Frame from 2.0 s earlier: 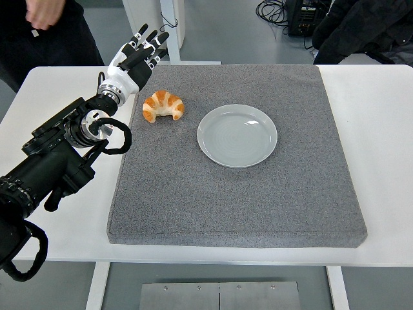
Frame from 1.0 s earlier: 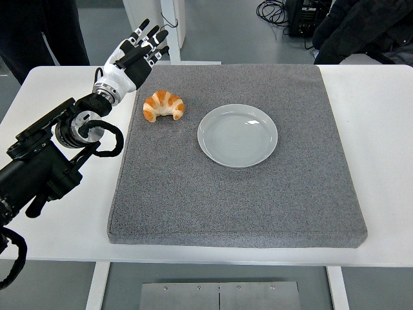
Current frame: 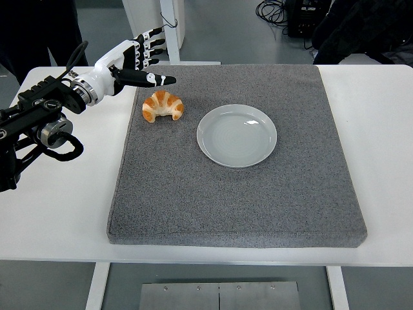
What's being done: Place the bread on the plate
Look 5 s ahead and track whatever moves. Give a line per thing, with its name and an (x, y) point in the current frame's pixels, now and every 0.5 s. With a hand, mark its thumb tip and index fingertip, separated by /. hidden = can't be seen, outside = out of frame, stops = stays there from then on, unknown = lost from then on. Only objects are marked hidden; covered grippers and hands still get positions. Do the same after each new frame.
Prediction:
croissant: (163, 105) (163, 105) (163, 105) (163, 105) (163, 105) (164, 106) (166, 108) (168, 98) (172, 51) (180, 16) (193, 6)
black and white robot hand: (175, 80)/(162, 30) (165, 116)/(166, 63) (154, 119)/(159, 67) (160, 118)/(167, 68) (164, 121)/(174, 76) (166, 118)/(176, 82) (171, 119)/(180, 97) (174, 109)/(184, 89) (178, 64)/(189, 42) (185, 28)/(198, 6) (198, 18)/(211, 0)

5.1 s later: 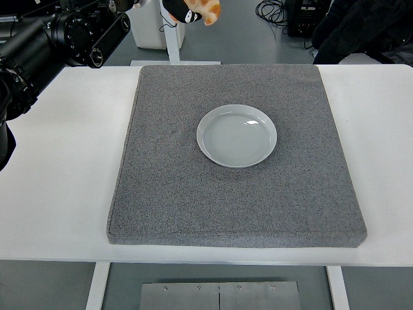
croissant: (195, 6) (205, 8) (242, 39) (263, 56) (248, 91) (236, 123) (230, 132) (228, 135) stops
black and white robot hand: (201, 17)/(214, 0) (210, 19)/(223, 0) (247, 51)/(264, 28) (268, 69)/(284, 44) (252, 103)/(267, 82) (239, 134)/(256, 116) (234, 143)/(250, 126) (232, 147)/(248, 129) (239, 144)/(265, 95) (263, 112)/(289, 50) (274, 70)/(282, 5)

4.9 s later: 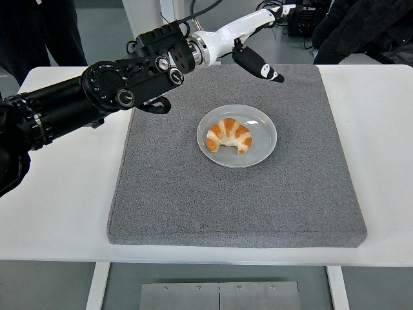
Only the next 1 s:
black and white robot hand: (283, 80)/(298, 6) (247, 39)/(236, 2) (210, 20)/(186, 0)

